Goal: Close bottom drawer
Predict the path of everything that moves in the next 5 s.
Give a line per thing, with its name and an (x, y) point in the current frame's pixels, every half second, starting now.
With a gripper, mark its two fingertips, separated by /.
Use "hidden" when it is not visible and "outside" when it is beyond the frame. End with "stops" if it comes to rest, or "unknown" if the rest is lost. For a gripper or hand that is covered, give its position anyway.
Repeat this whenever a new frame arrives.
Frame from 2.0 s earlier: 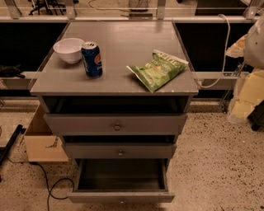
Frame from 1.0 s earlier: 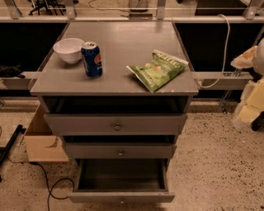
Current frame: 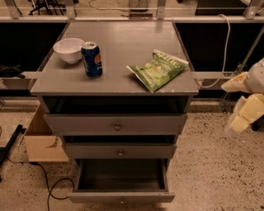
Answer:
robot gripper: (222, 87)/(229, 133) (219, 101)/(224, 145) (214, 112)/(219, 156) (210, 123)/(214, 162) (212, 134)/(212, 167) (216, 141)/(212, 169) (214, 141)/(211, 169) (211, 142)/(212, 173) (207, 142)/(212, 177) (206, 149)/(212, 181) (210, 167)/(211, 186)

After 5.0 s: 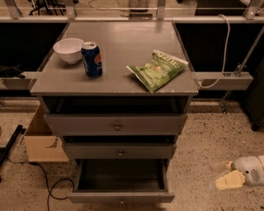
robot gripper: (210, 167)/(211, 186) (203, 170)/(202, 187) (190, 173)/(186, 188) (193, 172)/(187, 187) (188, 175)/(188, 191) (181, 180)/(187, 198) (176, 184)/(186, 203) (173, 180)/(188, 209) (172, 177)/(190, 209) (170, 176)/(189, 209) (166, 180)/(184, 209)

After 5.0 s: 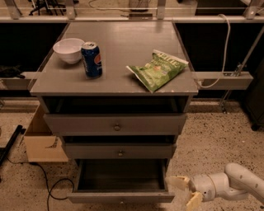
robot gripper: (166, 180)/(184, 209) (164, 184)/(176, 209) (162, 186)/(168, 209) (161, 187)/(161, 209) (160, 188)/(158, 209) (151, 188)/(148, 209) (148, 190)/(145, 209) (153, 192)/(148, 209) (160, 191)/(155, 209) (158, 194)/(154, 209) (157, 196)/(153, 209)

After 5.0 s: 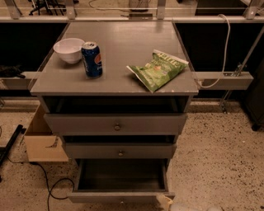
robot gripper: (157, 196)/(153, 209) (151, 197)/(149, 209) (149, 198)/(147, 209) (150, 198)/(147, 209) (152, 197)/(148, 209) (152, 198)/(149, 209) (152, 198)/(149, 209) (147, 201)/(146, 209) (142, 205)/(141, 209) (140, 207)/(140, 209) (139, 207)/(140, 209)

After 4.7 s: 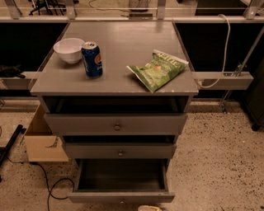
robot gripper: (139, 208)/(140, 209) (139, 207)/(140, 209) (139, 206)/(140, 209) (141, 205)/(142, 209) (143, 204)/(144, 209) (140, 201)/(141, 206) (140, 200)/(141, 206) (141, 201)/(142, 207) (141, 202)/(142, 207) (140, 203)/(141, 208) (138, 203)/(139, 208)

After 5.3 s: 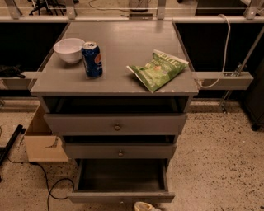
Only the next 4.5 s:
gray drawer with small knob: (122, 181) (122, 181) (122, 181) (122, 179) (122, 178) (122, 176) (122, 174) (122, 174) (122, 172) (122, 171)
robot gripper: (136, 204)/(137, 208) (135, 202)/(136, 206) (134, 199)/(135, 204) (133, 197)/(134, 201) (132, 194)/(133, 198) (134, 191)/(135, 195) (135, 187)/(136, 191) (134, 186)/(135, 190) (131, 183)/(131, 188) (127, 181)/(128, 185)

